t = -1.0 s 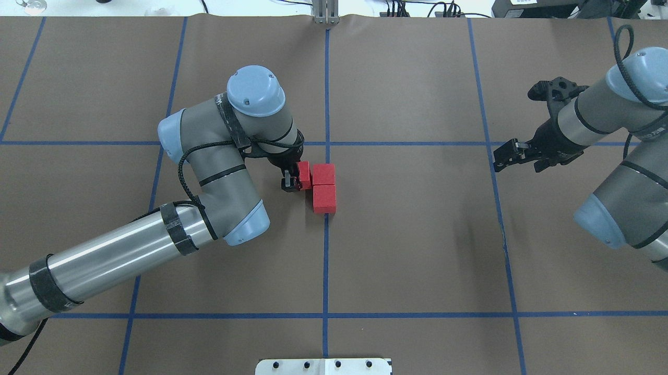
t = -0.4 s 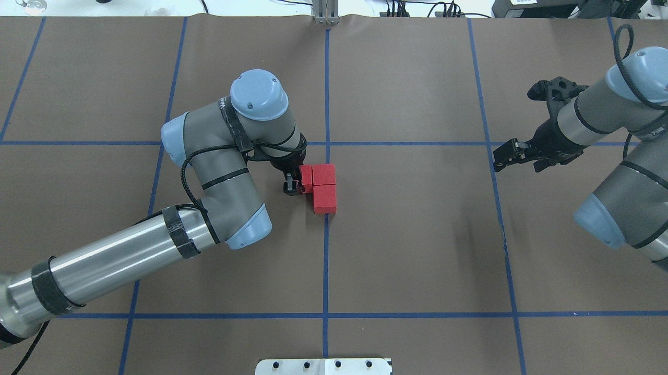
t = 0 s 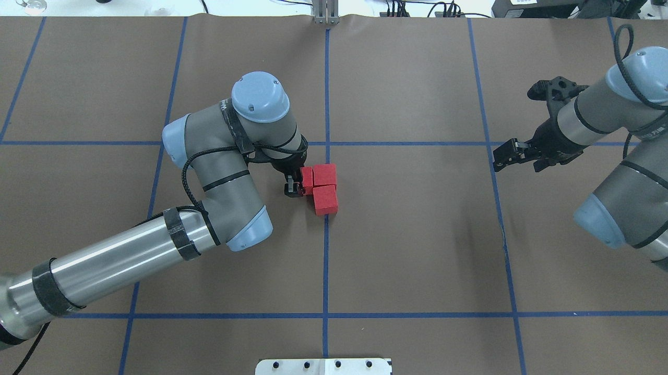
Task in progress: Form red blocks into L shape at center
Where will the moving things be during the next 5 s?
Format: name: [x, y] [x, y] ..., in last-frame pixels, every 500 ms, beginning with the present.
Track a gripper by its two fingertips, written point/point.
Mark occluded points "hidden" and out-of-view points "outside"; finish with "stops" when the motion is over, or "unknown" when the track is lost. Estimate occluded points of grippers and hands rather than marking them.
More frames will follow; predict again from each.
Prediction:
robot's left gripper: [302, 191]/[303, 172] [302, 191]/[302, 172] [302, 195]/[302, 165] [302, 197]/[303, 163] [306, 202]/[308, 168] [314, 207]/[316, 173] [319, 207]/[322, 172] [291, 176]/[303, 137] [156, 185]/[188, 151] [21, 168]/[62, 147] outside
robot's right gripper: [497, 168]/[534, 168] [496, 168]/[534, 168] [496, 168]/[534, 168] [496, 168]/[534, 168] [496, 168]/[534, 168] [496, 167]/[533, 168] [495, 167]/[533, 168] [496, 167]/[533, 167] [510, 152]/[548, 154] [541, 131]/[579, 135] [590, 123]/[628, 125]

